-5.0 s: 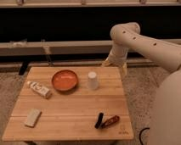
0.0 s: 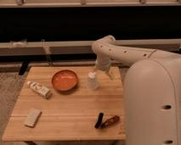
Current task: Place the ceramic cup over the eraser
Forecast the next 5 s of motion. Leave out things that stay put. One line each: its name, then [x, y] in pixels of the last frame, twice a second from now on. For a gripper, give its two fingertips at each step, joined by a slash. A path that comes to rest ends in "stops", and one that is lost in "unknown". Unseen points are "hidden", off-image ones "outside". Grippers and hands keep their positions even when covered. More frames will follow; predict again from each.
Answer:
robot's right gripper: [108, 79]/[91, 73] [108, 80]/[91, 74] [108, 81]/[91, 75] [105, 76]/[88, 70] [97, 76]/[81, 72] [98, 78]/[81, 74] [99, 78]/[83, 74] [100, 78]/[84, 74] [101, 78]/[85, 74] [99, 79]/[83, 75] [97, 80]/[80, 77]

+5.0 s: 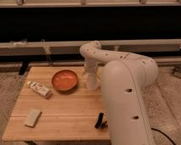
white ceramic cup: [93, 81] [91, 83] [90, 85] [88, 86] [87, 88] [85, 89] [84, 91] [82, 93] [81, 94] [79, 96] [77, 98]
robot's right gripper: [97, 80]/[80, 77] [95, 81]/[84, 78] [91, 80]/[89, 79] [89, 79]/[87, 79] [83, 80]/[81, 80] [81, 82]/[77, 82] [78, 83]/[75, 84] [74, 86]/[70, 86] [72, 88]/[68, 88] [73, 90]/[69, 90] [75, 94]/[71, 94]

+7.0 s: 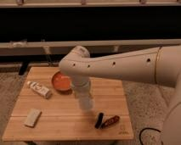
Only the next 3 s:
white ceramic cup: [85, 102] [87, 102] [93, 107] [97, 112] [98, 113] [100, 114] [100, 115]
robot's right gripper: [84, 98]/[79, 98] [83, 98]/[82, 98] [90, 103]/[89, 102] [95, 106]/[93, 106] [98, 110]/[95, 109] stops

